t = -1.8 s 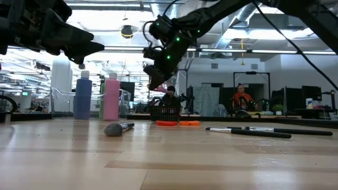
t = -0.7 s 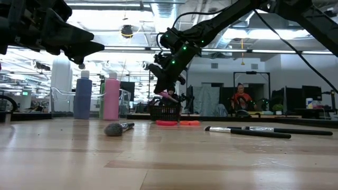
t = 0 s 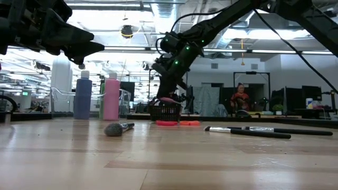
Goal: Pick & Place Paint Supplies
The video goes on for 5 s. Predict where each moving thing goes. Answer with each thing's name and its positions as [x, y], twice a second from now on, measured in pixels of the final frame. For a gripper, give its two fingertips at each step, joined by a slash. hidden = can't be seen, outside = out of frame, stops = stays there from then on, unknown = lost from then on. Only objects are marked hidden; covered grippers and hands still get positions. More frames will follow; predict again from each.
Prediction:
pink scissors: [168, 100] [168, 100] [164, 108] hidden hidden hidden hidden hidden hidden hidden hidden
red scissors: [166, 123] [166, 123] [166, 123] [166, 123] [166, 123] [165, 123] [161, 122] [156, 115] [155, 115] stops
robot's left gripper: [104, 47]/[95, 37] [103, 47]/[94, 38] [103, 48]/[94, 39] [103, 48]/[94, 39] [103, 49]/[94, 41] [103, 49]/[94, 41] [103, 49]/[94, 40] [103, 49]/[94, 40] [103, 49]/[94, 40] [103, 49]/[94, 40] [108, 70]/[105, 60]
robot's right gripper: [157, 98]/[157, 98] [156, 96]/[156, 96] [154, 95]/[155, 96] [152, 95]/[157, 98] [151, 104]/[154, 103] [166, 121]/[170, 119] [164, 131]/[167, 130] [169, 137]/[169, 136] [166, 134]/[166, 134] [162, 132]/[162, 132] [161, 132]/[161, 132]

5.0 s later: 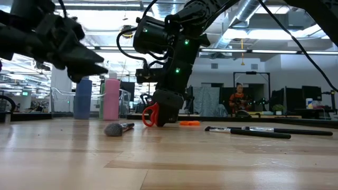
red scissors: [152, 115] [152, 115] [151, 115] [151, 115] [151, 114] [151, 114] [149, 115] [148, 114] [146, 111] [147, 111] [150, 107]
robot's left gripper: [108, 70]/[105, 60] [116, 90]/[115, 79] [129, 112]/[131, 102] [144, 115]/[147, 103] [146, 113]/[147, 106] [147, 108]/[147, 108] [147, 109]/[148, 106] [146, 112]/[146, 107] [146, 110]/[146, 110] [142, 115]/[142, 115] [144, 113]/[144, 113]
robot's right gripper: [161, 132]/[161, 132] [160, 132]/[160, 132] [160, 132]/[160, 132] [160, 133]/[160, 133] [160, 134]/[160, 134] [158, 133]/[158, 133] [155, 132]/[155, 132] [155, 132]/[155, 132] [155, 132]/[155, 132] [148, 115]/[148, 115] [112, 1]/[112, 16]

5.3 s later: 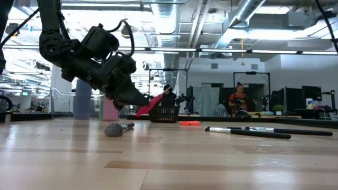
red scissors: [152, 103] [160, 89] [169, 87] [166, 94] [164, 101] [164, 110] [164, 112] stops
robot's left gripper: [149, 104]/[149, 104] [158, 90]/[158, 90] [173, 85]/[173, 85] [167, 95]/[167, 95] [167, 100]/[168, 100] [169, 99]/[173, 96] [169, 44]/[170, 39] [112, 43]/[109, 37] [102, 65]/[99, 61] [102, 72]/[100, 68] [102, 72]/[100, 68]
robot's right gripper: outside outside [232, 2]/[218, 18] outside/[218, 16] outside/[218, 15] [230, 3]/[217, 19] [216, 17]/[209, 30] [166, 39]/[165, 48] [173, 91]/[175, 93] [192, 113]/[192, 112] [191, 131]/[190, 131]

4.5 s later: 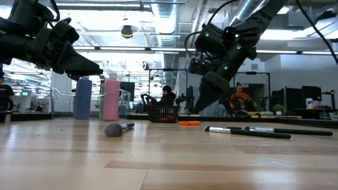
orange scissors: [190, 123] [187, 122] [185, 122] [165, 120] [134, 118] [131, 123] [131, 123] [131, 123] [129, 123] [123, 122] [136, 116]
robot's left gripper: [102, 72]/[100, 68] [102, 72]/[100, 68] [102, 72]/[100, 68] [102, 72]/[100, 68] [102, 73]/[100, 69] [100, 87]/[98, 82] [116, 97]/[112, 95] [121, 109]/[110, 115] [133, 115]/[125, 128] [124, 125]/[123, 126] [144, 77]/[144, 77]
robot's right gripper: [192, 113]/[192, 112] [191, 131]/[190, 131] [184, 128]/[184, 128] [164, 116]/[164, 116] [133, 80]/[133, 80] [140, 90]/[140, 90] [153, 89]/[153, 89] [164, 83]/[164, 83] [174, 67]/[174, 67] stops

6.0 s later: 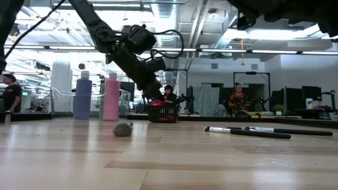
orange scissors: [161, 104] [163, 111] stops
robot's left gripper: [164, 99]/[164, 100] [164, 102]/[165, 104] [174, 63]/[174, 60] [111, 27]/[103, 18] [92, 40]/[79, 30] [98, 54]/[88, 47] [108, 40]/[100, 33] [111, 33]/[103, 27] [111, 36]/[103, 29] [110, 39]/[103, 32] [110, 39]/[103, 33]
robot's right gripper: outside outside outside outside [252, 5]/[242, 15] [262, 29]/[252, 37] [270, 48]/[264, 53] [264, 50]/[259, 56] [236, 85]/[232, 90] [266, 131]/[260, 128] [272, 131]/[268, 127]

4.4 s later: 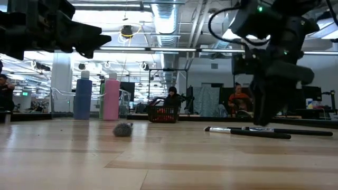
black brush with angled tip: [248, 132] [248, 132] [248, 132] [248, 132] [248, 132] [248, 132] [248, 132] [248, 133] [247, 134] [224, 126] [201, 118]
robot's left gripper: [110, 38]/[103, 31] [110, 39]/[103, 33] [110, 40]/[102, 33] [110, 41]/[102, 35] [110, 41]/[102, 35] [110, 41]/[102, 35] [110, 41]/[102, 35] [110, 42]/[102, 36] stops
robot's right gripper: [261, 125]/[255, 124] [271, 132]/[266, 128] [271, 126]/[267, 123] [277, 134]/[274, 130] [276, 142]/[273, 139] [272, 140]/[269, 136] [234, 118]/[235, 114] [228, 145]/[228, 140] [228, 147]/[228, 147] [221, 140]/[221, 140] [183, 115]/[183, 115]

